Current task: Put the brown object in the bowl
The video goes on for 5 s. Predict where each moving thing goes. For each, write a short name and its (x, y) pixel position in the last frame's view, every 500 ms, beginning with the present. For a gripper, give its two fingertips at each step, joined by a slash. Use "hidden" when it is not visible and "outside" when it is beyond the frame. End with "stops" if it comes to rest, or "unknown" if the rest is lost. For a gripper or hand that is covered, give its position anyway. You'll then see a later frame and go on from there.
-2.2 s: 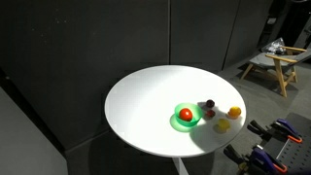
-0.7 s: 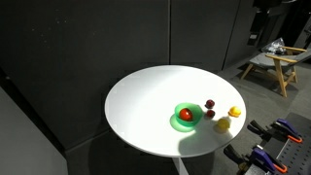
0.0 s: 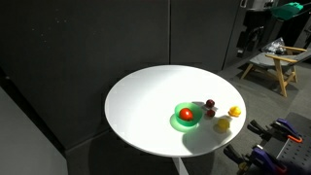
gripper: (250, 52)/(241, 58) (245, 61)/(235, 66) (238, 67)/(228, 72) (236, 69)/(226, 74) (236, 69)/(226, 74) (236, 69)/(226, 74) (231, 70)/(220, 75) (227, 77)/(217, 81) (223, 81)/(214, 86) (219, 87)/(210, 92) (218, 92)/(209, 97)

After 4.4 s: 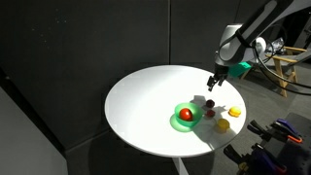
gripper: (220, 86)/(210, 91) (218, 91)/(209, 96) (218, 95)/(209, 100) (218, 96)/(209, 101) (217, 96)/(209, 101) (218, 98)/(209, 103) (216, 98)/(207, 103) (213, 99)/(205, 104) (210, 102)/(206, 104) (210, 99)/(205, 102) (210, 94)/(206, 97)

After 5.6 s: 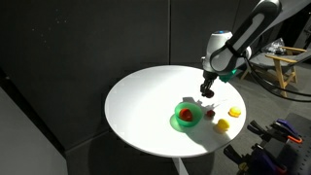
dark brown plum: (209, 94) (204, 98) (202, 100) (198, 102) (196, 110) (195, 115) stops
gripper: (207, 92)/(204, 96) (202, 97)/(199, 101) (199, 98)/(197, 103) (195, 99)/(193, 104) (191, 101)/(189, 106) (190, 103)/(187, 109) (190, 101)/(187, 109) (190, 101)/(186, 109) (190, 99)/(186, 108) (193, 94)/(187, 103) (204, 92)/(198, 101)

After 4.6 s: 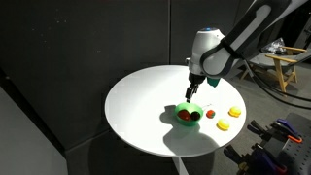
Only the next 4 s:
gripper: (195, 93)/(189, 102) (207, 92)/(200, 101) (213, 90)/(206, 99) (217, 84)/(210, 93) (224, 83)/(217, 92) (230, 81)/(224, 90) (236, 78)/(230, 87) stops

